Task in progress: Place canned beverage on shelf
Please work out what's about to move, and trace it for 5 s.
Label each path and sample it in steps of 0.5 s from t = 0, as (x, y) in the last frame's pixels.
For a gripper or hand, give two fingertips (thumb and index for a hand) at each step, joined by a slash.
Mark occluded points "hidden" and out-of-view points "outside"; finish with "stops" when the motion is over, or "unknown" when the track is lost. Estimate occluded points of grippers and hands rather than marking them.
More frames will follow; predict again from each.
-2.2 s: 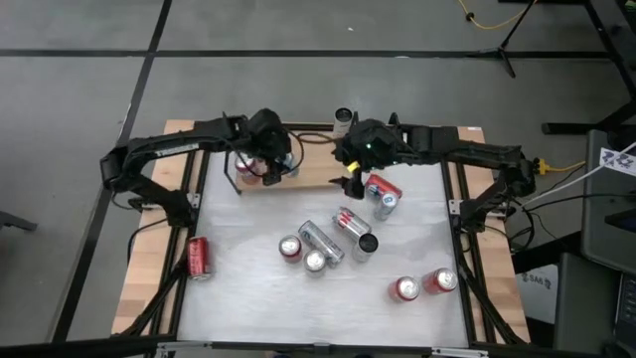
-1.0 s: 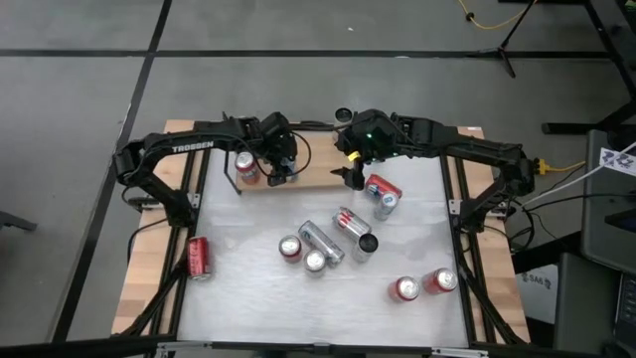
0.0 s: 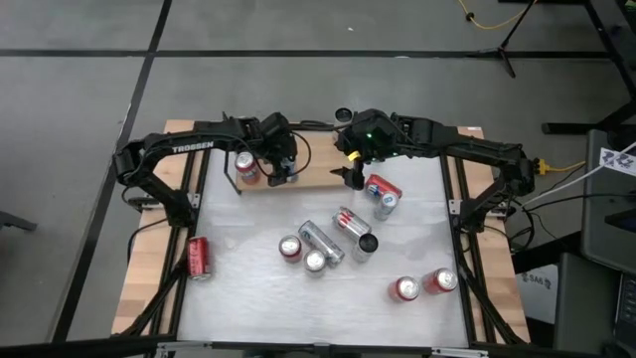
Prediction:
slim blue and silver can: (289, 168) (289, 167) (289, 168) (289, 168) (289, 168) (289, 168) (289, 168) (288, 168) (288, 166) (295, 153) (303, 138)
robot's left gripper: (290, 155)/(292, 175) (283, 150)/(285, 171) (262, 153)/(266, 174) (260, 157)/(263, 178) stops
robot's right gripper: (331, 171)/(335, 146) (324, 166)/(326, 138) (305, 165)/(303, 137) (292, 168)/(289, 143) (288, 171)/(283, 147) (287, 173)/(283, 150) (288, 174)/(284, 152) (288, 170)/(285, 150) (287, 166)/(286, 152) (290, 150)/(290, 136) (301, 130)/(303, 117)

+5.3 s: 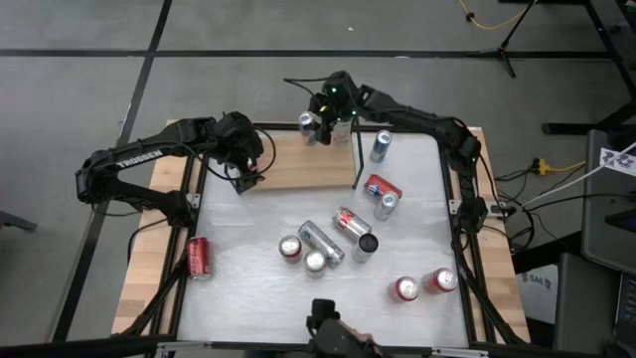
operator's hand: (336, 345)/(340, 323) (339, 345)/(344, 321) (350, 347)/(353, 324) (350, 345)/(353, 321) (346, 346)/(349, 322) (341, 344)/(344, 320) stops
robot's right gripper: (305, 125)/(307, 112) (308, 126)/(311, 114) (314, 120)/(317, 107) (314, 116)/(317, 103) (313, 120)/(317, 108) (313, 125)/(316, 112) (314, 127)/(317, 113) (314, 127)/(318, 113) (314, 127)/(318, 113) (311, 120)/(315, 105) (315, 111)/(317, 94)

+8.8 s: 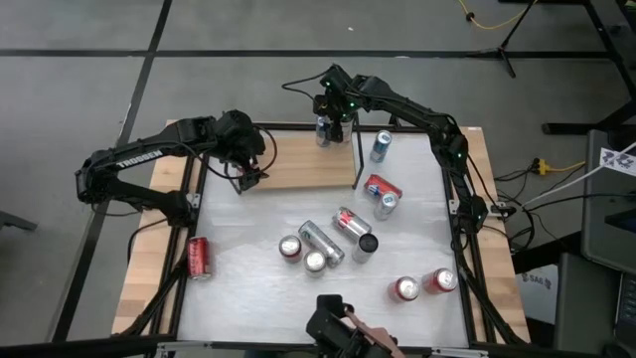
operator's hand: (345, 336)/(347, 309) (345, 336)/(347, 309) (346, 336)/(348, 309) (346, 336)/(349, 308) (345, 336)/(348, 305) (359, 346)/(366, 318) (374, 355)/(385, 332) outside outside (421, 356)/(432, 339) (425, 355)/(436, 331)
robot's left gripper: (264, 155)/(268, 176) (264, 155)/(268, 176) (264, 155)/(268, 176) (264, 155)/(268, 176) (264, 155)/(268, 176) (264, 155)/(268, 176) (270, 154)/(274, 175) (284, 156)/(287, 178) (293, 160)/(297, 181) stops
robot's right gripper: (321, 129)/(322, 114) (321, 129)/(322, 114) (321, 129)/(322, 114) (321, 129)/(322, 114) (322, 134)/(324, 112) (322, 121)/(325, 98) (348, 122)/(353, 98) (383, 146)/(387, 122) (384, 149)/(391, 127) (376, 147)/(382, 125) (380, 144)/(387, 124)

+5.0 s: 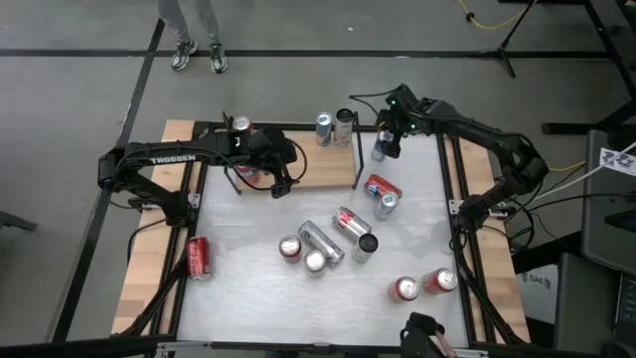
slim blue and silver can: (382, 146) (382, 146) (382, 146) (382, 146) (386, 128) (390, 110) (372, 118) (349, 132) (326, 146) stops
operator's hand: (425, 355)/(436, 331) (424, 355)/(434, 332) (422, 355)/(431, 332) (420, 355)/(428, 333) (437, 356)/(446, 340) (454, 356)/(464, 347) outside outside outside outside (335, 356)/(344, 349)
robot's right gripper: (380, 144)/(387, 124) (381, 145)/(384, 123) (382, 150)/(383, 129) (382, 147)/(383, 133) (391, 141)/(392, 128) (396, 106)/(401, 91) (374, 116)/(376, 98) (343, 137)/(342, 119) (329, 149)/(327, 133) (325, 155)/(322, 140) (326, 154)/(323, 139)

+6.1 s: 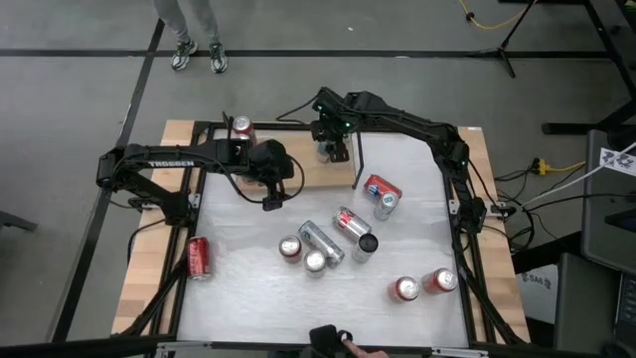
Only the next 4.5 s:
robot's left gripper: (289, 174)/(291, 196) (289, 174)/(291, 196) (290, 173)/(291, 196) (290, 173)/(291, 196) (290, 173)/(291, 196) (290, 173)/(291, 196) (290, 173)/(291, 196) (290, 173)/(292, 196) (294, 172)/(296, 194) (309, 179)/(311, 202)
robot's right gripper: (326, 150)/(324, 135) (326, 150)/(324, 135) (326, 151)/(324, 135) (325, 153)/(323, 137) (325, 153)/(323, 137) (327, 157)/(323, 136) (326, 158)/(322, 135) (334, 161)/(330, 134) (376, 183)/(378, 154) (401, 195)/(406, 166)

